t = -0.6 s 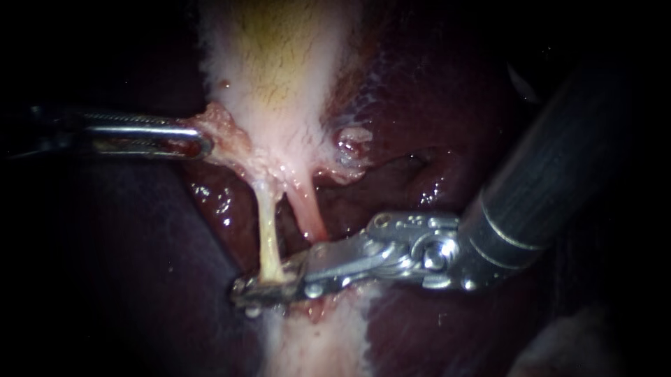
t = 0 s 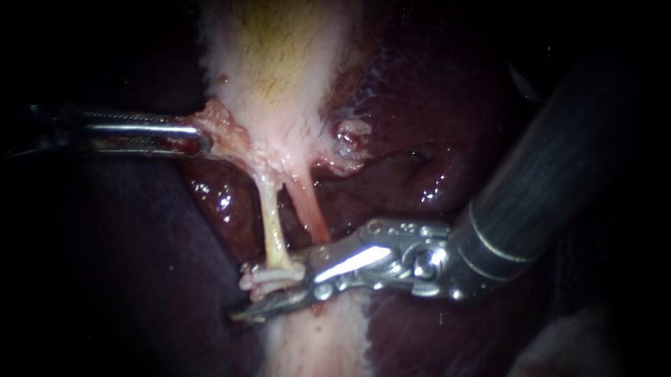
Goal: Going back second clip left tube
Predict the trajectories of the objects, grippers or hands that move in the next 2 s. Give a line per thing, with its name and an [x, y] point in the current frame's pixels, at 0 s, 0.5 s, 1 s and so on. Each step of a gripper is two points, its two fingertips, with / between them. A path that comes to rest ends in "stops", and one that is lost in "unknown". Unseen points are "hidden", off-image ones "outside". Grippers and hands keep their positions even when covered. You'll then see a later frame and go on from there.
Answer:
white surgical clip: [273, 275] [278, 252] [284, 243] stops
yellowish tube: [272, 230] [278, 222] [283, 218] stops
right gripper: [244, 269]/[231, 316] [254, 236]/[241, 288] [281, 213]/[271, 270] [349, 193]/[345, 256] [394, 182]/[395, 246]

